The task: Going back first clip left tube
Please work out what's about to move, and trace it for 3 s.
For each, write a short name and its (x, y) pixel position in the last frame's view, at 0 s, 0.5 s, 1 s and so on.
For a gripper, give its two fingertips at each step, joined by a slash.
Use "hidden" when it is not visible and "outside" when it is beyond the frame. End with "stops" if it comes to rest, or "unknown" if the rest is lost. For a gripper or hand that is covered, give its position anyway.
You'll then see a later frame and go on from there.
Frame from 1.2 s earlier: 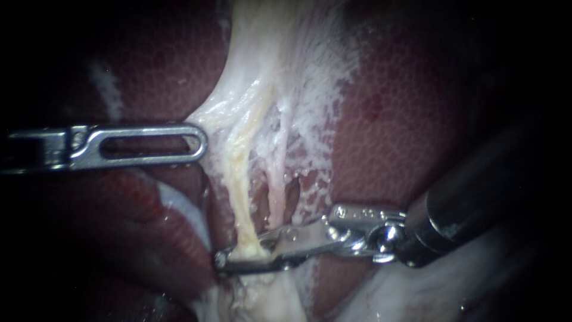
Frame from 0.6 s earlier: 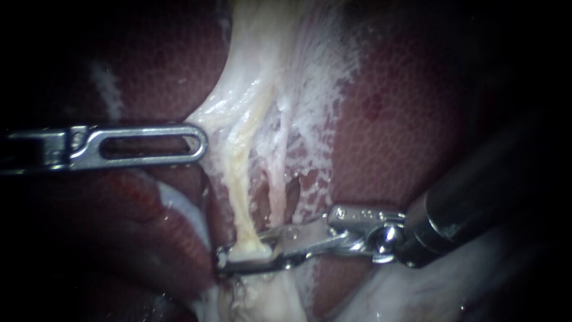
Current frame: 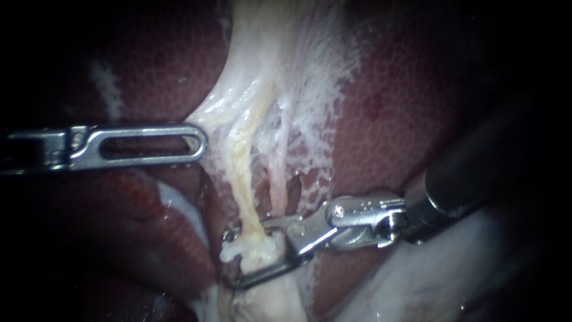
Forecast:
pale gallbladder with ducts: (253, 93) (253, 93) (253, 93) (253, 93) (255, 95) (262, 99) (265, 100)
left gripper: (208, 142)/(203, 145) (208, 143)/(203, 146) (208, 142)/(202, 145) (207, 141)/(202, 144) (216, 145)/(211, 148) (237, 158)/(231, 160) (248, 166)/(243, 165)
right gripper: (224, 235)/(229, 284) (231, 223)/(240, 278) (277, 199)/(282, 257) (325, 173)/(333, 235) (353, 159)/(363, 223) stops

